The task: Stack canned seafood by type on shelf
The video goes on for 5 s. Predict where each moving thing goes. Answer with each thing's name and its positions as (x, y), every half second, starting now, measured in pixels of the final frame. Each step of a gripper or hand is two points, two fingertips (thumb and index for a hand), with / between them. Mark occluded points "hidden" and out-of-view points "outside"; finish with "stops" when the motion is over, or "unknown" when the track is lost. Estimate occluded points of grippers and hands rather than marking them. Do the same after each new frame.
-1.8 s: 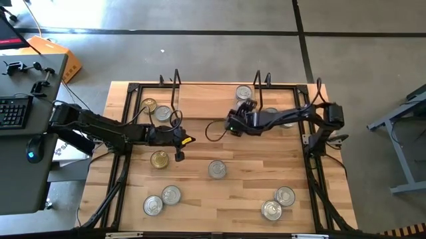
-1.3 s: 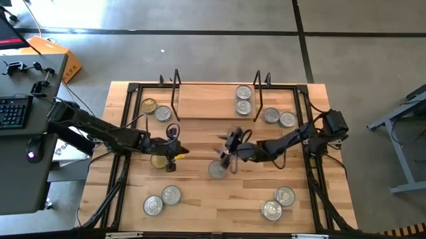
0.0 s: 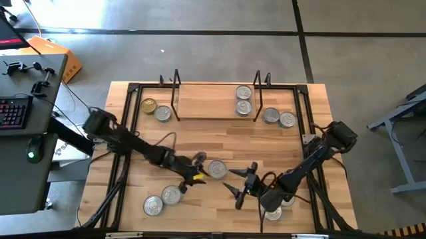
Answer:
silver seafood can: (217, 169) (218, 169) (220, 166) (207, 155) (201, 125) (195, 98) (191, 89) stops
robot's left gripper: (210, 177)/(206, 183) (218, 174)/(215, 178) (215, 172)/(214, 172) (208, 161)/(208, 161) (206, 138)/(206, 138) (201, 103)/(201, 103) (196, 91)/(196, 91) (196, 94)/(196, 94) (195, 91)/(198, 94) (205, 107)/(206, 112) (186, 137)/(186, 140)
robot's right gripper: (223, 182)/(229, 170) (224, 170)/(231, 159) (223, 173)/(229, 162) (223, 168)/(229, 157) (224, 167)/(230, 157) (223, 164)/(229, 154) (222, 164)/(228, 154) (222, 164)/(228, 154) (222, 164)/(228, 154) (225, 178)/(229, 166) (227, 179)/(231, 167)

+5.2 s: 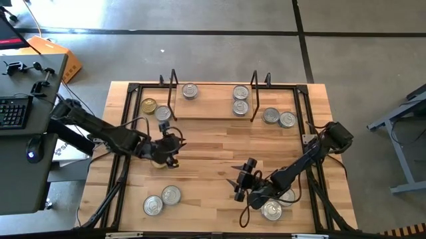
silver can with teal label: (171, 195) (171, 195) (172, 195) (173, 194) (177, 189) (188, 176) (199, 164) (205, 160) (204, 158) stops
robot's left gripper: (186, 140)/(186, 142) (186, 142)/(187, 144) (164, 181)/(164, 184) (172, 191)/(172, 194) (182, 180)/(181, 182) (193, 168)/(193, 171) (196, 161)/(196, 163) (197, 175)/(196, 178) (193, 160)/(192, 162) (200, 167)/(199, 169) (206, 162)/(205, 165)
robot's right gripper: (227, 179)/(231, 167) (226, 174)/(231, 163) (225, 174)/(230, 163) (224, 168)/(230, 157) (230, 175)/(235, 164) (229, 169)/(236, 159) (226, 163)/(233, 154) (218, 158)/(223, 149) (214, 166)/(219, 156) (219, 174)/(224, 164) (218, 174)/(223, 164)

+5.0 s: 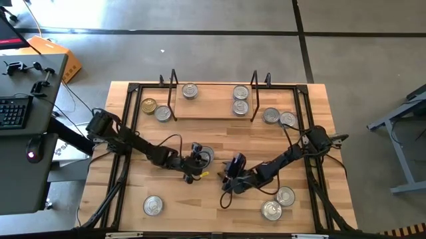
silver can with teal label: (205, 155) (206, 159) (206, 158) (205, 159) (203, 159) (203, 159) (203, 159) (207, 163) stops
robot's right gripper: (218, 174)/(223, 164) (212, 185)/(213, 173) (211, 172)/(209, 162) (210, 163)/(210, 157) (208, 163)/(209, 158) (207, 164)/(208, 159) (212, 167)/(214, 158) (220, 170)/(223, 162) (207, 173)/(210, 162) (210, 171)/(212, 166) (211, 169)/(212, 163)

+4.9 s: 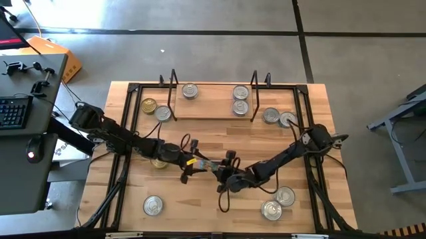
silver can with teal label: (208, 165) (207, 164) (207, 163) (206, 162) (205, 160) (212, 127) (213, 111) (212, 108) (213, 108) (213, 106) (212, 104)
robot's left gripper: (210, 160)/(208, 170) (209, 159)/(206, 168) (207, 155)/(205, 165) (208, 155)/(207, 164) (205, 158)/(204, 164) (214, 125)/(214, 130) (215, 109)/(214, 114) (214, 109)/(213, 116) (213, 109)/(212, 119) (212, 107)/(212, 113) (211, 99)/(210, 104)
robot's right gripper: (210, 169)/(212, 163) (210, 168)/(212, 163) (209, 165)/(210, 160) (208, 165)/(209, 159) (215, 166)/(218, 157) (229, 167)/(234, 159) stops

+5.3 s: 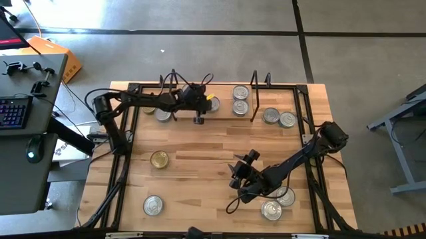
silver can with teal label: (212, 104) (212, 100) (212, 100) (212, 99) (212, 96) (212, 93) stops
human hand on the left: outside (185, 238)/(185, 234) (184, 238)/(184, 232) outside outside (188, 236)/(188, 228) (195, 229)/(191, 222) (198, 228)/(195, 222) outside outside outside
robot's left gripper: (211, 104)/(211, 107) (211, 99)/(211, 99) (212, 103)/(212, 103) (215, 101)/(215, 101) (217, 95)/(217, 95) (212, 92)/(212, 92) (213, 91)/(213, 91) (217, 90)/(217, 90) (210, 101)/(210, 101) (189, 156)/(189, 156) (171, 157)/(171, 157)
robot's right gripper: (229, 164)/(234, 155) (229, 162)/(234, 154) (228, 160)/(234, 152) (227, 160)/(233, 152) (227, 160)/(233, 152) (227, 160)/(233, 152) (227, 160)/(233, 152) (227, 160)/(233, 152) (225, 159)/(231, 152) (215, 170)/(219, 161) (209, 163)/(213, 154)

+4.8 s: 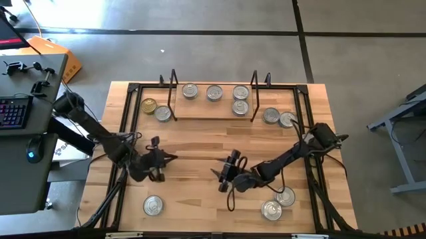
gold seafood can: (159, 159) (159, 159) (159, 159) (159, 159) (160, 159) (164, 159) (174, 163) (186, 165) (192, 165) stops
robot's left gripper: (178, 156)/(178, 156) (158, 162)/(158, 162) (163, 159)/(163, 159) (166, 157)/(167, 164) (164, 162)/(164, 170) (164, 164)/(164, 167) (174, 173)/(174, 173) (189, 172)/(189, 172) (185, 169)/(184, 172) (169, 146)/(170, 149) (187, 153)/(187, 157)
robot's right gripper: (211, 168)/(215, 159) (206, 168)/(209, 158) (224, 173)/(228, 163) (245, 178)/(248, 168) (245, 170)/(250, 161) (241, 170)/(246, 161) (231, 170)/(235, 160) (225, 168)/(229, 159) (226, 171)/(230, 162) (236, 177)/(239, 168) (270, 178)/(278, 172)

